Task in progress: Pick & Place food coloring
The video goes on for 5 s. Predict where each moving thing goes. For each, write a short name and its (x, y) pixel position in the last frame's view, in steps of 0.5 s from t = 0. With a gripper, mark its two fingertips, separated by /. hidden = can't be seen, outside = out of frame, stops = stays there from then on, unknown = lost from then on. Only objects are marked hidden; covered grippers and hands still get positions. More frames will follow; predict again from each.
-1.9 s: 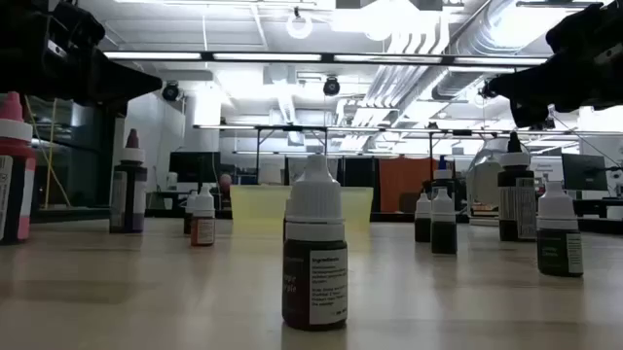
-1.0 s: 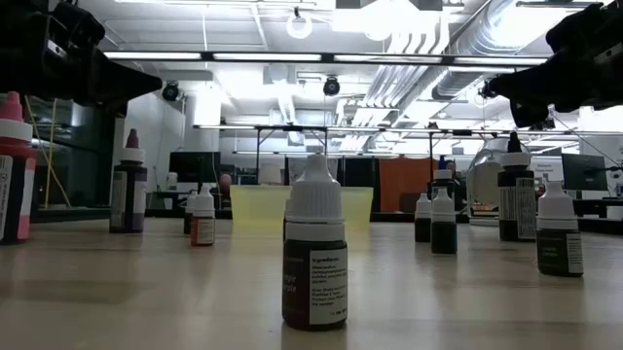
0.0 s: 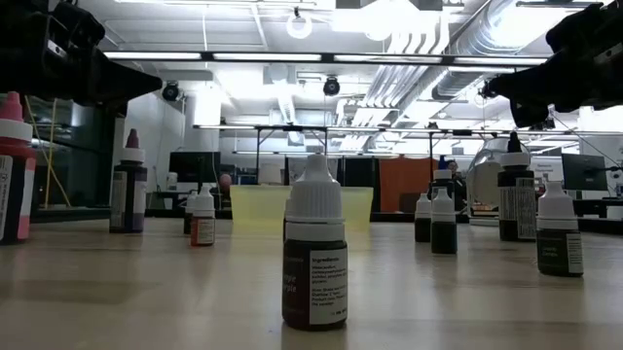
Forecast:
robot's left gripper: (161, 87)/(161, 87) (164, 82)/(164, 82) (164, 77)/(164, 77) (163, 72)/(163, 72) (159, 75)/(159, 75) (155, 66)/(155, 66) (151, 77)/(143, 67) (142, 109)/(121, 98) (145, 139)/(135, 134) (145, 145)/(137, 145) (138, 160)/(130, 160)

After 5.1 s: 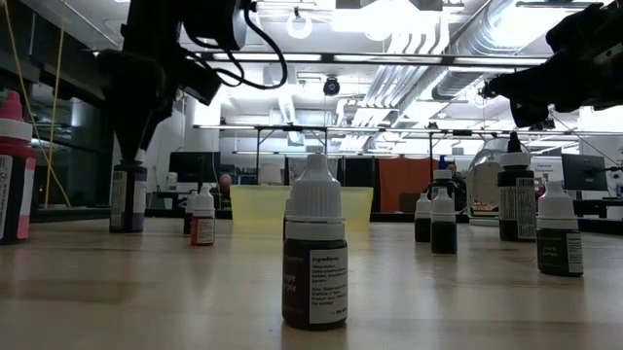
large purple-capped food coloring bottle: (128, 185) (128, 185) (129, 185) (164, 141) (203, 107) (240, 116) (257, 140) (259, 167) (262, 193) stops
robot's left gripper: (138, 162)/(130, 162) (134, 165)/(126, 165) (130, 165)/(124, 165) (161, 121)/(157, 117) (196, 84)/(196, 79) (247, 96)/(248, 95) (253, 138)/(254, 140) (255, 163)/(260, 164) (253, 178)/(259, 180) (252, 178)/(258, 181) (248, 182)/(254, 186)

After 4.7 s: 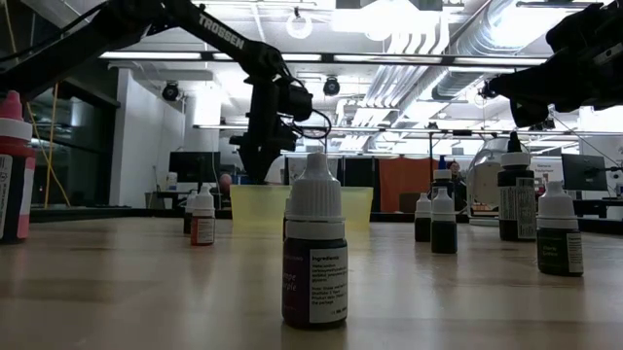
robot's left gripper: (251, 183)/(258, 185) (248, 176)/(255, 179) (253, 133)/(261, 133) (235, 101)/(242, 96) (138, 67)/(136, 57) (45, 59)/(44, 50) (15, 64)/(16, 50) (4, 100)/(15, 96) (10, 104)/(24, 104) (5, 124)/(16, 123) outside

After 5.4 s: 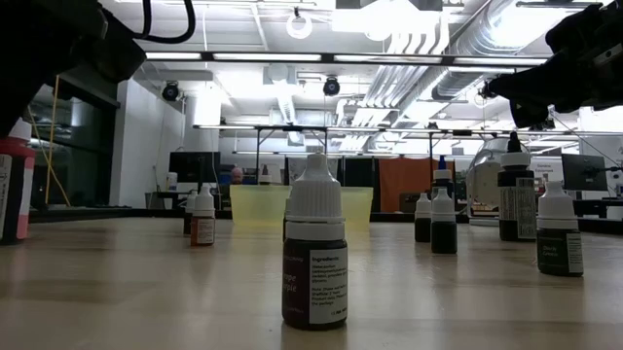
large pink-capped food coloring bottle: (7, 172) (23, 161) (84, 142) (166, 122) (249, 103) (282, 136) (257, 164) (260, 185) (258, 191) stops
robot's left gripper: outside (3, 135)/(8, 132) (43, 96)/(48, 91) (152, 71)/(156, 65) (242, 89)/(247, 85) (272, 123)/(279, 121) (250, 145)/(257, 146) (255, 169)/(262, 170) (252, 170)/(258, 171) (251, 180)/(257, 181) (248, 179)/(261, 182)

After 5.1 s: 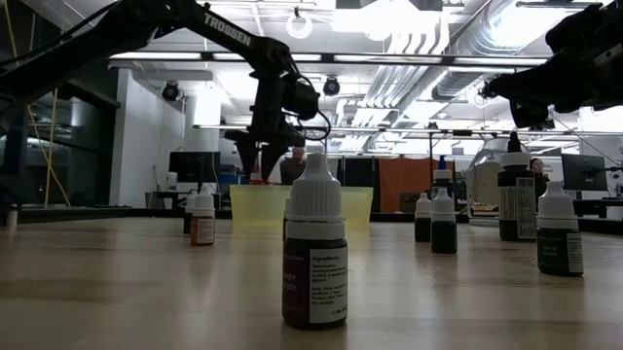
small dark white-capped bottle: (193, 213) (193, 213) (193, 213) (193, 213) (193, 213) (193, 213) (193, 213) (193, 213) (193, 213) (193, 213) (200, 200)
robot's left gripper: (248, 178)/(262, 181) (253, 164)/(266, 168) (265, 115)/(279, 116) (258, 95)/(267, 89) (231, 119)/(236, 117) (221, 153)/(228, 151) (202, 179)/(210, 179) (190, 203)/(198, 205) (190, 207)/(197, 209) stops

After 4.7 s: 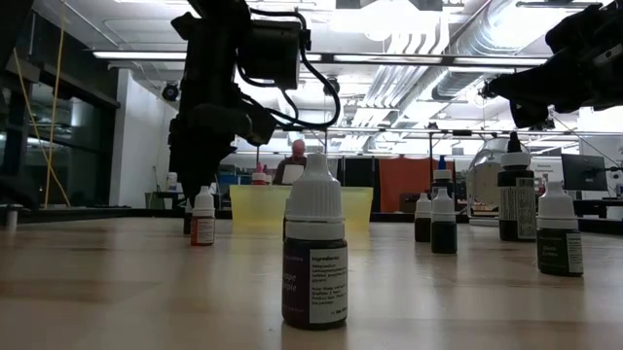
small dark white-capped bottle: (193, 213) (204, 191) (215, 168) (228, 161) (242, 164) (255, 167) (256, 186) (257, 204) (257, 210) (257, 211) hidden
robot's left gripper: (193, 207)/(196, 209) (194, 208)/(196, 208) (206, 178)/(208, 178) (247, 124)/(249, 123) (252, 131)/(255, 130) (256, 163)/(259, 164) (259, 187)/(262, 188) (255, 203)/(258, 204) (252, 205)/(255, 206) stops

